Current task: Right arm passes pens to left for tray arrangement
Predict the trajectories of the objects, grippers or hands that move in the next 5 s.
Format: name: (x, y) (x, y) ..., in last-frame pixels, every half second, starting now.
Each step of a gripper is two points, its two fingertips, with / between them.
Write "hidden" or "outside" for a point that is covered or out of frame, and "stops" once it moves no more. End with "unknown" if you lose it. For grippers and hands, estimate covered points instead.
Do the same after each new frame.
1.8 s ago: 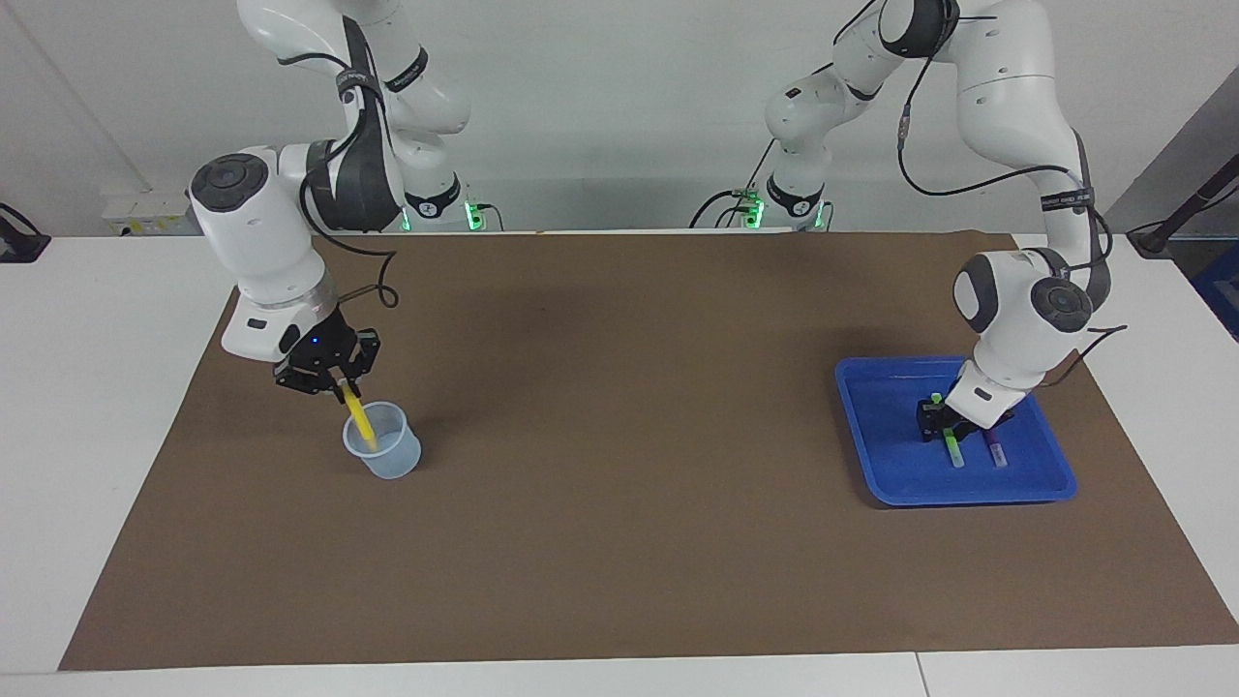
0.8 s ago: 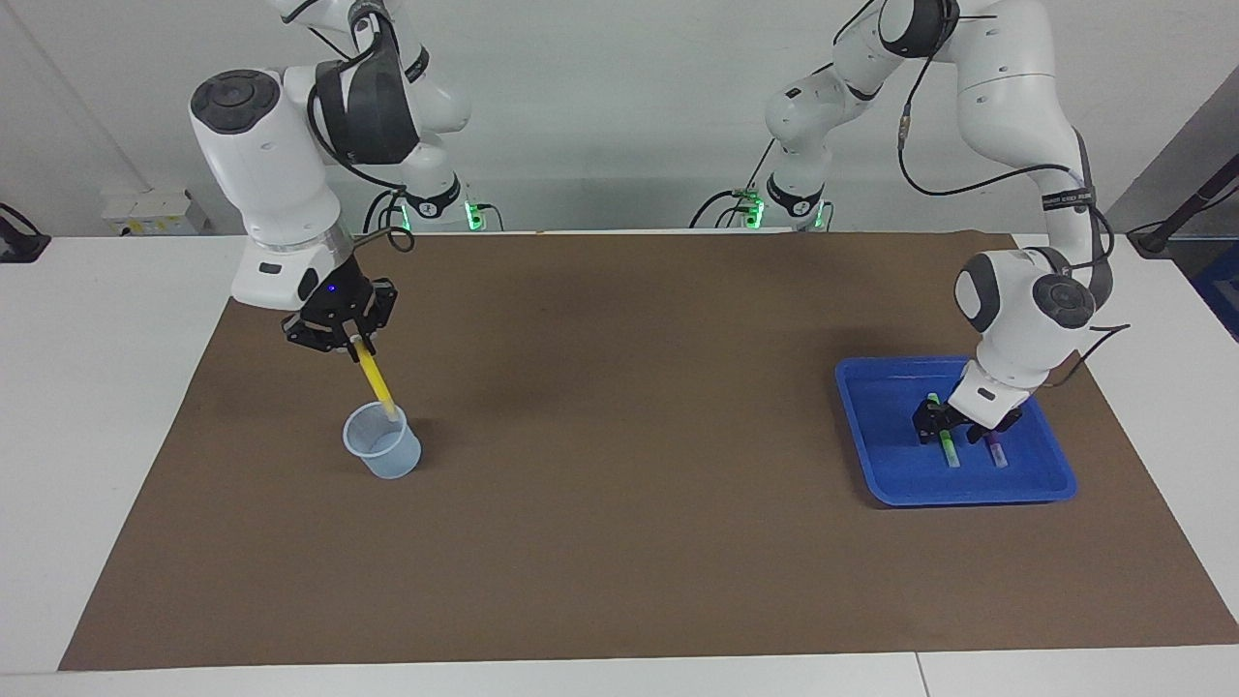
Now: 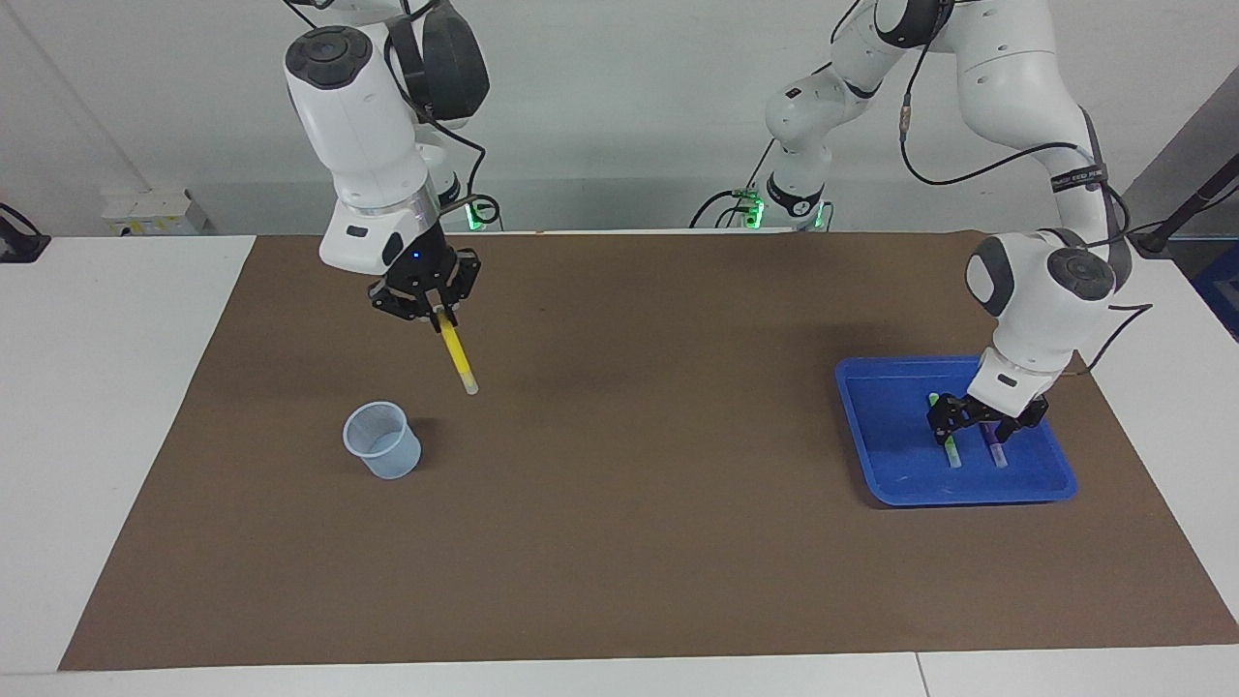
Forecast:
yellow pen: (457, 354) (512, 336) (554, 328) (593, 315) (630, 304) (657, 300) (684, 296) (695, 294) (695, 294) (702, 284) (703, 283)
robot's left gripper: (944, 441)/(1000, 438) (921, 420)/(962, 403) (870, 392)/(893, 358) (833, 373)/(838, 328) (784, 357)/(778, 305) (747, 345)/(742, 292) (749, 337)/(741, 283) (713, 318)/(712, 269) (689, 302)/(694, 262) (682, 292)/(685, 276) (683, 288)/(685, 281)
robot's right gripper: (435, 330)/(447, 325) (501, 309)/(512, 305) (559, 292)/(570, 290) (592, 281)/(601, 280) (615, 273)/(624, 273) (652, 267)/(661, 267) (666, 266)/(675, 266) (680, 265)/(689, 264) stops

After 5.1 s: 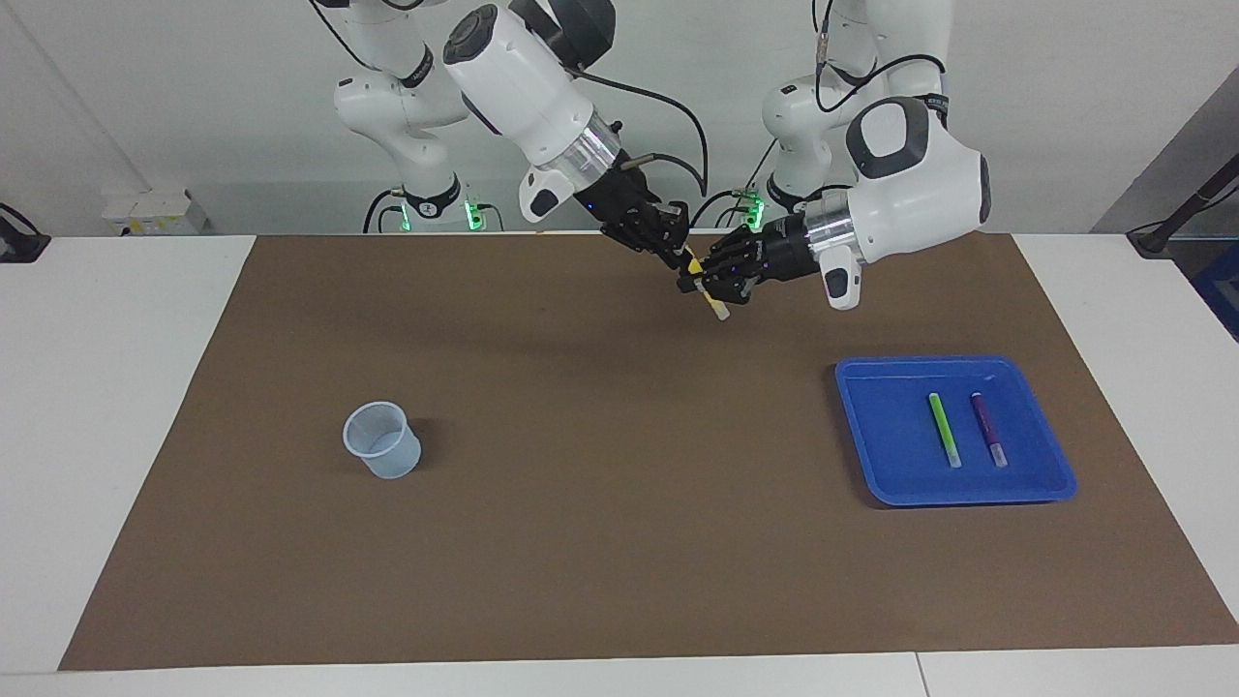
yellow pen: (703, 283) (744, 302) (765, 307) (804, 321) (858, 357) (896, 401) (905, 437) (900, 435) (895, 430) stops
robot's left gripper: (686, 289)/(688, 282) (726, 311)/(729, 304) (740, 312)/(745, 306) (783, 323)/(790, 319) (844, 354)/(853, 352) (889, 397)/(899, 397) (897, 431)/(907, 432) (891, 428)/(901, 429) (886, 423)/(896, 424) (884, 422)/(898, 424) (874, 420)/(909, 424)
robot's right gripper: (681, 266)/(687, 266) (680, 268)/(680, 268) (652, 278)/(675, 276) (573, 301)/(632, 286) (498, 303)/(563, 288) (415, 313)/(483, 300) (386, 309)/(454, 298) (358, 301)/(429, 293) (350, 302)/(423, 288) (332, 292)/(406, 280) (310, 296)/(383, 287)

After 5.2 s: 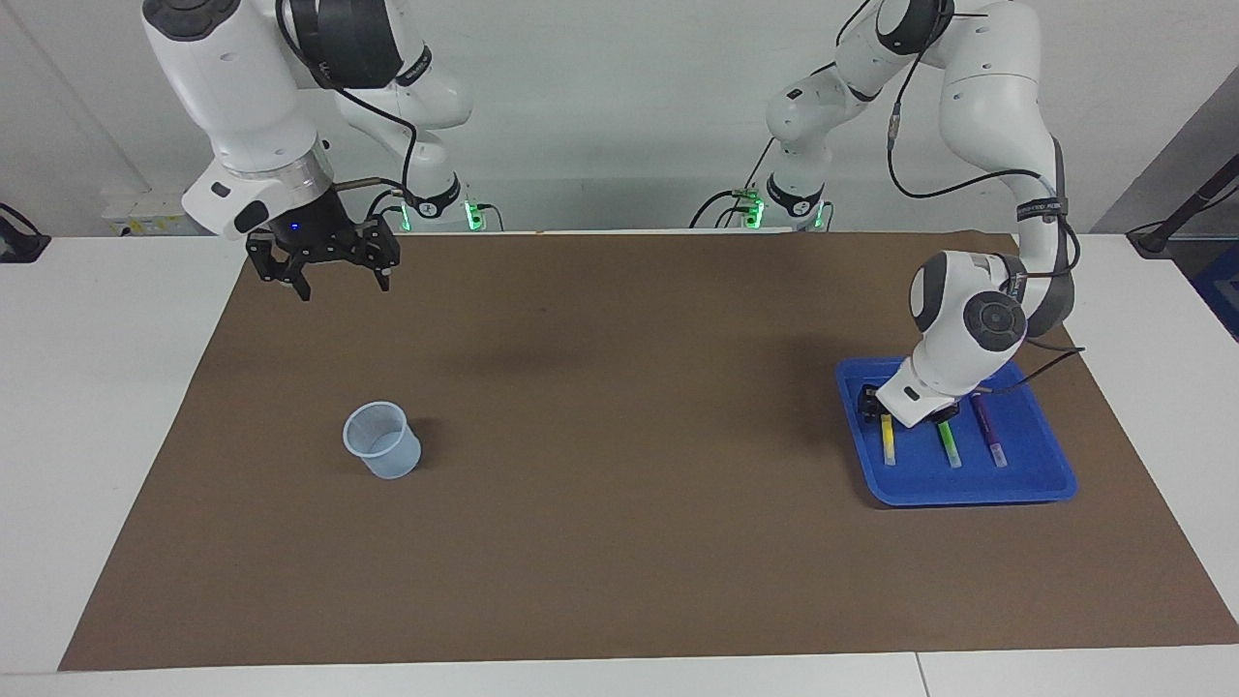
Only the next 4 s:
robot's left gripper: (866, 418)/(916, 424) (872, 425)/(927, 431) (883, 420)/(941, 425) (891, 405)/(953, 409) (907, 372)/(968, 372) (920, 336)/(988, 333) (943, 309)/(1012, 302) (943, 267)/(1008, 267) (942, 238)/(1008, 238)
robot's right gripper: (309, 296)/(382, 287) (270, 297)/(344, 292) stops

